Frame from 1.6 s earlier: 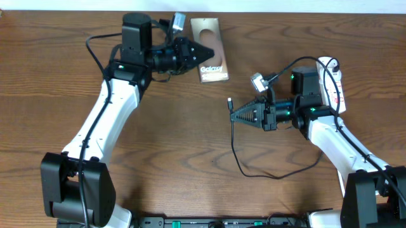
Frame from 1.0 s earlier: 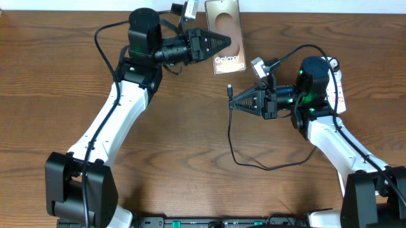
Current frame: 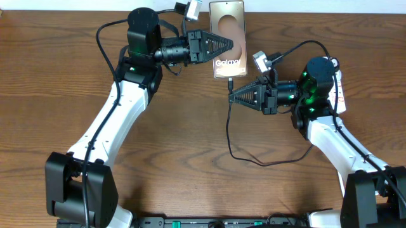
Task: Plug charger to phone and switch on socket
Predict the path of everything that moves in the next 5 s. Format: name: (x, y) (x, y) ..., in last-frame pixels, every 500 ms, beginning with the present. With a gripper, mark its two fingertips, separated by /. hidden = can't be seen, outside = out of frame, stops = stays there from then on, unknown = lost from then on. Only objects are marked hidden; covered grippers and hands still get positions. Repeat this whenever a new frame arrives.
Galaxy smartphone: (228, 39) (228, 39) (229, 40) (230, 41) (231, 42) (231, 42) (234, 49) (236, 54) (235, 54) (232, 60) (233, 75)
black charger cable: (268, 165) (268, 164) (268, 164) (267, 163) (267, 163) (266, 163) (266, 163) (266, 163) (266, 163) (266, 165) (275, 178)
robot's left gripper: (231, 43)/(231, 43) (231, 43)/(231, 43) (231, 45)/(232, 45) (233, 46)/(234, 46) (234, 48)/(234, 48) (234, 49)/(234, 50) (236, 56)/(237, 56) (237, 60)/(238, 60) (236, 59)/(238, 61) (211, 44)/(215, 47) (195, 37)/(199, 39)
robot's right gripper: (230, 97)/(230, 97) (230, 95)/(230, 95) (230, 93)/(230, 93) (231, 91)/(231, 91) (230, 91)/(230, 91) (231, 91)/(231, 91) (232, 89)/(230, 80) (234, 84)/(233, 77) (231, 81)/(231, 81) (230, 83)/(230, 83) (229, 98)/(230, 98)

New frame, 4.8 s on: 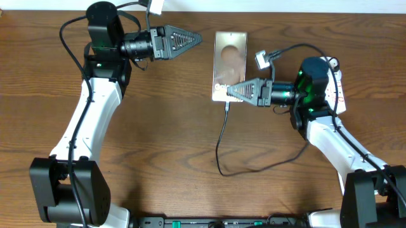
Galaxy smartphone: (230, 67) (237, 84) (240, 94) (238, 102) (238, 104) stops
black charger cable: (266, 168) (284, 189) (294, 195) (297, 198) stops
robot's right gripper: (229, 91)/(229, 91) (235, 104)/(235, 104) (239, 114)/(239, 114) (237, 119)/(238, 119) (237, 119)/(239, 120) (239, 119)/(243, 119) (239, 118)/(245, 118) (240, 116)/(248, 117) (243, 119)/(253, 122) (257, 64)/(284, 66) (312, 44)/(346, 50)

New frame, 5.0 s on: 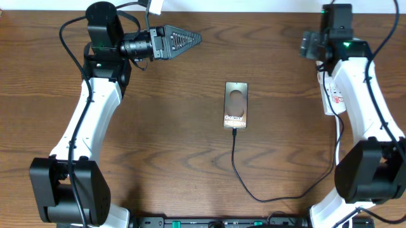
robot's right gripper: (314, 45)/(348, 51) (344, 68)/(376, 78) (352, 85)/(380, 99) (343, 83)/(367, 99) (343, 82)/(367, 98) (340, 83)/(363, 99) (345, 90)/(369, 107) (349, 97)/(374, 113) (368, 86)/(396, 104) stops

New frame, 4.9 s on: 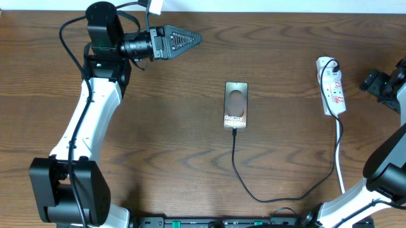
robot's right gripper: (368, 87)/(396, 104) (368, 86)/(396, 104) (368, 86)/(396, 104) (368, 86)/(396, 104) (368, 86)/(396, 104) (378, 78)/outside (400, 60)/outside (352, 36)/(394, 48) (322, 43)/(364, 49) (283, 89)/(317, 84) (271, 132)/(301, 125)

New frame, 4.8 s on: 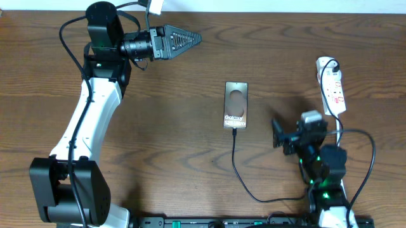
robot's left gripper: (195, 37)/(199, 39) (195, 37)/(199, 39) (195, 37)/(199, 39) (195, 37)/(199, 39) (195, 37)/(199, 39) (195, 37)/(199, 39) (195, 37)/(199, 39) (175, 7)/(191, 11) (122, 18)/(155, 15) (109, 68)/(141, 61) (119, 113)/(147, 107)
robot's right gripper: (273, 119)/(304, 112) (271, 141)/(301, 134) (277, 136)/(310, 127) stops

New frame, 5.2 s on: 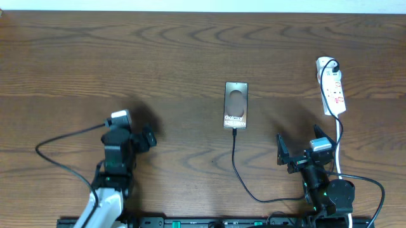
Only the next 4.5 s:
robot's left gripper: (120, 128)/(148, 122) (119, 142)/(147, 137) (119, 149)/(148, 144) (111, 132)/(143, 130) (109, 129)/(142, 129) stops

